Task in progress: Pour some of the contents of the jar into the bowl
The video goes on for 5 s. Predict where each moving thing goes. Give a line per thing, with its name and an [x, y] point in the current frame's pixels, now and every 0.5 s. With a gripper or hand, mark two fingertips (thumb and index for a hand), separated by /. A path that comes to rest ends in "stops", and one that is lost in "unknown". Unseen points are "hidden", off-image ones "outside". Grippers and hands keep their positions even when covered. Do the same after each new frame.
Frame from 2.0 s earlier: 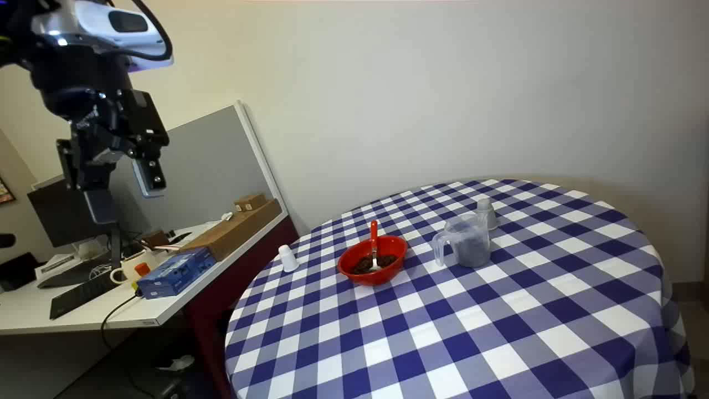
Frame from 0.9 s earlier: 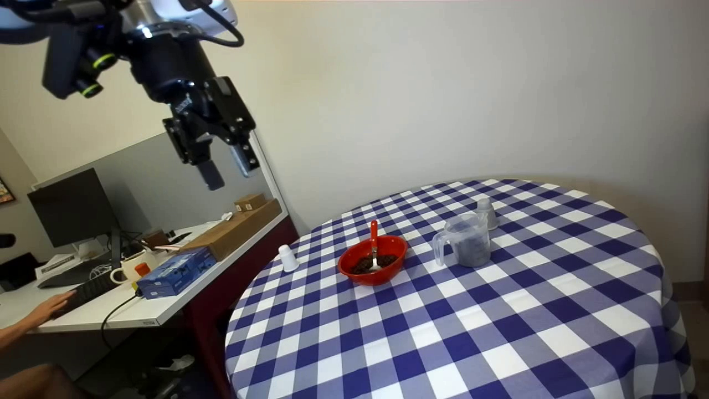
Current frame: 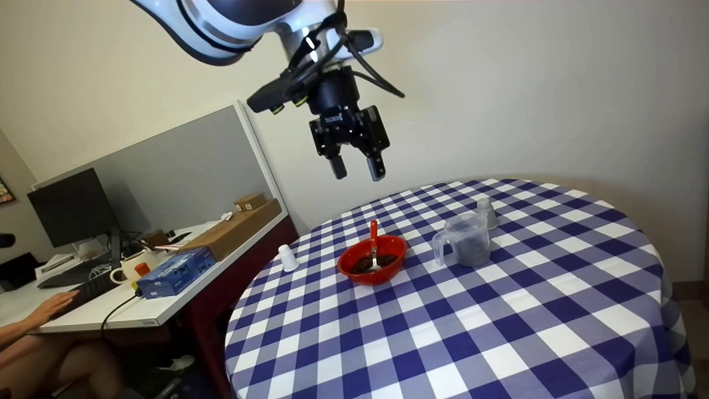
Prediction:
clear plastic measuring jug: [465, 241] [465, 241] [465, 241] [465, 240] [465, 238] [462, 234] [454, 233] [428, 211] [401, 191] [370, 195] [369, 199]
hand on the right: [67, 294]/[79, 292] [59, 295]/[70, 293] [51, 293]/[62, 290] [47, 269]/[56, 269] [46, 270]/[54, 269] [49, 276]/[59, 275] [53, 289]/[66, 286] [57, 293]/[69, 290] stops
gripper: [381, 181]/[346, 180] [414, 200]/[382, 194] [433, 216]/[403, 208] [448, 234]/[419, 225] [455, 243]/[433, 236] [450, 242]/[442, 239] [445, 243]/[435, 241] [421, 213]/[410, 217] [395, 184]/[384, 190] [363, 181]/[353, 189] [362, 178]/[353, 187]

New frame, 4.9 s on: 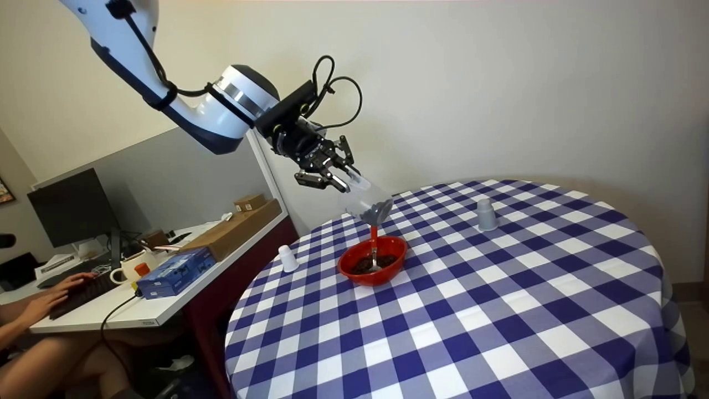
clear plastic measuring jug: [368, 199] [378, 193] [381, 186] [381, 180] [379, 176] [378, 175] [378, 175] [383, 187] [390, 201] [405, 207] [421, 214]
hand on the right: [58, 294]/[70, 290] [58, 294]/[70, 290] [58, 294]/[70, 290] [58, 294]/[70, 290] [58, 283]/[80, 282] [71, 281]/[91, 275] [72, 282]/[92, 275] [73, 282]/[92, 275] [73, 282]/[93, 275] [69, 285]/[87, 279] [65, 289]/[81, 284]
gripper: [360, 179]/[351, 188] [372, 169]/[365, 178] [366, 159]/[361, 166] [366, 155]/[363, 162] [362, 153]/[360, 159] [358, 154]/[356, 159] [358, 155]/[356, 159] [362, 161]/[360, 167] [377, 175]/[372, 183] [396, 156]/[388, 165] [423, 174]/[409, 182]

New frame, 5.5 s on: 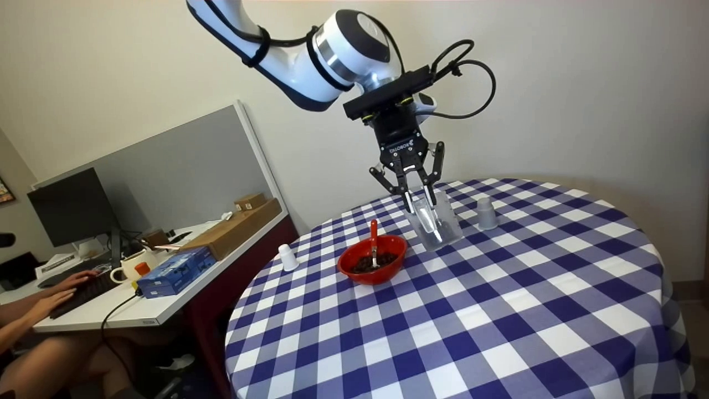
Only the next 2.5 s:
clear plastic measuring jug: [435, 221] [444, 231] [453, 241] stops
gripper: [434, 211]/[419, 216] [449, 235]/[436, 237] [457, 252]/[443, 252] [461, 246]/[424, 245] [422, 217]/[379, 218] [340, 218]/[302, 220]

